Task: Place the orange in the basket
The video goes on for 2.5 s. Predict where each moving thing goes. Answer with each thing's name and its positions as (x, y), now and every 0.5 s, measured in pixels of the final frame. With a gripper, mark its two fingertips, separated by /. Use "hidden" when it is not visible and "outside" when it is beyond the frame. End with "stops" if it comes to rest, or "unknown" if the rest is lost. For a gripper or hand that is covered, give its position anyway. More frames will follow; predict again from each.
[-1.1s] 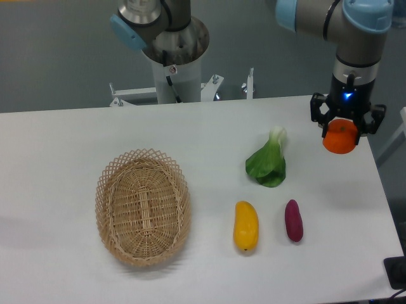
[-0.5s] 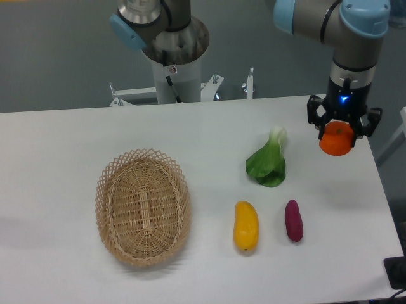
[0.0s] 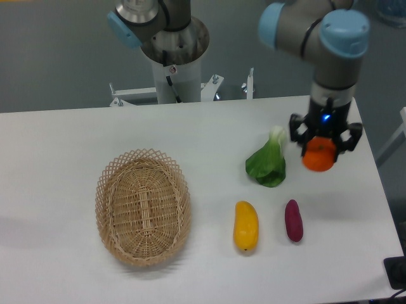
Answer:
orange: (319, 155) (252, 193) (164, 214) (145, 222) (153, 226) (147, 228)
gripper: (334, 157)/(306, 152) (269, 194)/(241, 194) (178, 214)/(150, 213) (155, 222)/(128, 219) (160, 225)/(129, 222) (164, 225)/(128, 221)

